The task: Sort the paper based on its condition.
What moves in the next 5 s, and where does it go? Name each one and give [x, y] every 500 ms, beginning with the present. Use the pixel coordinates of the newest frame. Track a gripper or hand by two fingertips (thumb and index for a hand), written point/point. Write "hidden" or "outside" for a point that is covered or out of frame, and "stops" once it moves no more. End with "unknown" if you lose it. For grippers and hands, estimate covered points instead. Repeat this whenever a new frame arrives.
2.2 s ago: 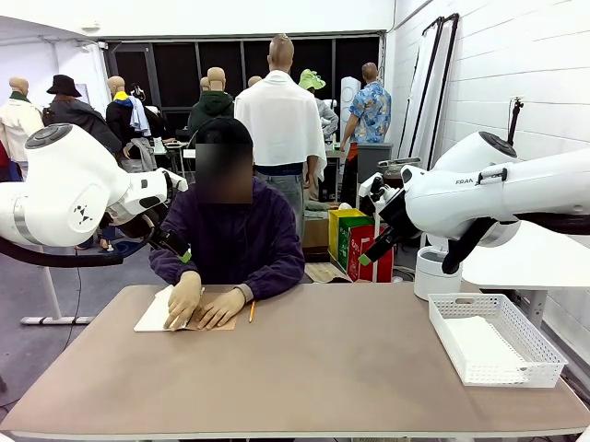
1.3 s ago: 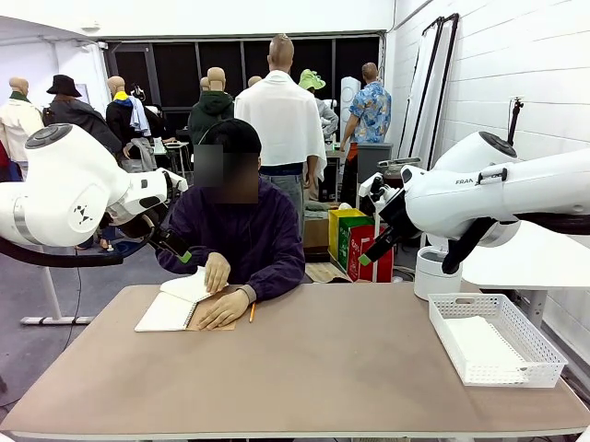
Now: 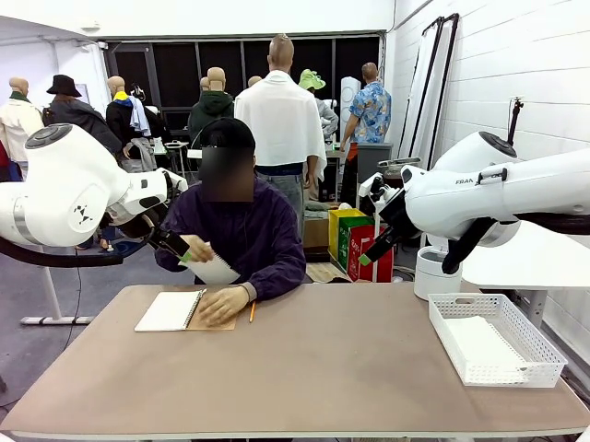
white notebook page: [210, 267] [192, 277] [187, 288] [190, 287] [200, 291] [205, 279] [206, 275] [208, 270] [211, 266] stops
hand on the left: [208, 247]/[211, 258] [185, 271]/[183, 282] [172, 283]/[175, 292] [176, 280]/[179, 291] [200, 280]/[205, 287] [205, 261]/[204, 285] [200, 257]/[209, 281] [200, 253]/[216, 275] [200, 249]/[223, 269] [205, 248]/[224, 263] [211, 248]/[225, 257]
hand on the right: [202, 308]/[199, 320] [200, 286]/[204, 293] [201, 296]/[205, 300] [201, 296]/[205, 300] [218, 275]/[202, 294] [209, 269]/[200, 276] [209, 262]/[198, 267] [214, 256]/[200, 261] [219, 251]/[202, 255] [221, 255]/[197, 265] [221, 262]/[192, 279]

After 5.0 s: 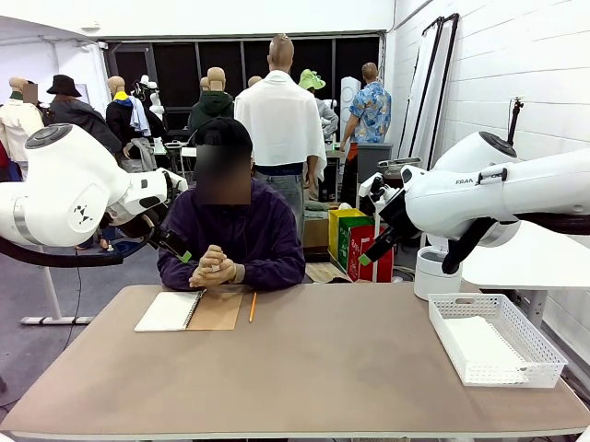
white notebook page: [214, 268] hidden [267, 304] [287, 321] [301, 333] stops
hand on the left: [211, 248]/[225, 257] [202, 249]/[211, 258] [199, 260]/[191, 285] [186, 272]/[177, 292] [176, 278]/[172, 292] [177, 277]/[177, 290] [177, 278]/[181, 291] [178, 290]/[180, 300] [180, 302]/[179, 309] [181, 311]/[178, 317] [180, 311]/[178, 317]
hand on the right: [221, 262]/[192, 279] [212, 246]/[189, 265] [254, 284]/[255, 302] [260, 290]/[276, 304] [256, 287]/[277, 298] [255, 289]/[271, 300] [250, 290]/[261, 302] [232, 288]/[238, 299] [214, 287]/[215, 297] [199, 285]/[197, 294] [201, 284]/[198, 293]
robot's right gripper: [379, 243]/[362, 261] [379, 243]/[362, 261] [379, 243]/[362, 261] [379, 243]/[362, 261] [379, 243]/[362, 261] [373, 247]/[357, 265] [344, 272]/[330, 291] [339, 282]/[326, 301] [338, 282]/[325, 301] [322, 303]/[311, 319] [313, 312]/[303, 328]

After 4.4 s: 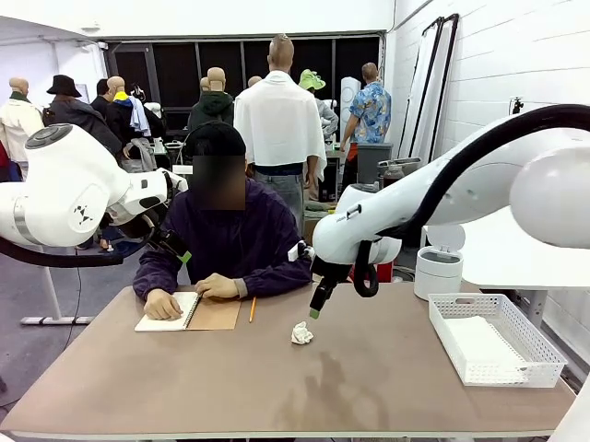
white notebook page: [301, 333] [301, 333] [301, 333] [301, 334] [300, 334] [300, 334] [311, 321] [365, 274] [409, 236] [414, 235] [430, 236]
robot's right gripper: [325, 299]/[313, 316] [314, 311]/[305, 326] [309, 318]/[301, 333] [305, 323]/[297, 338] [302, 327]/[295, 341] [300, 332]/[296, 340] [304, 324]/[300, 329] [360, 260]/[352, 265] [422, 232]/[412, 237] [422, 232]/[411, 237] [437, 231]/[425, 233]

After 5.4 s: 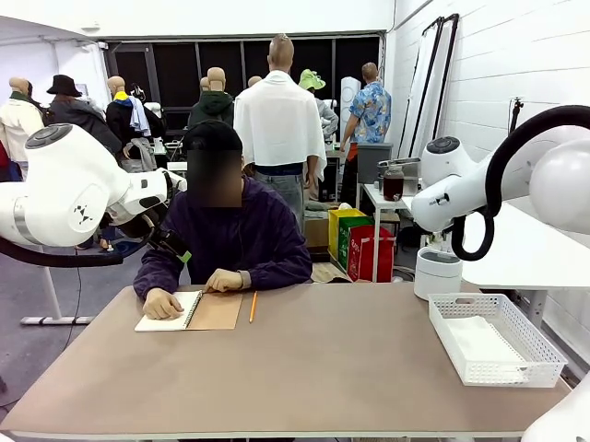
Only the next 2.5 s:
robot's right gripper: [444, 239]/[432, 240] [449, 245]/[437, 245] [449, 252]/[437, 252] [450, 253]/[436, 253] [456, 251]/[428, 248] [457, 250]/[427, 247]

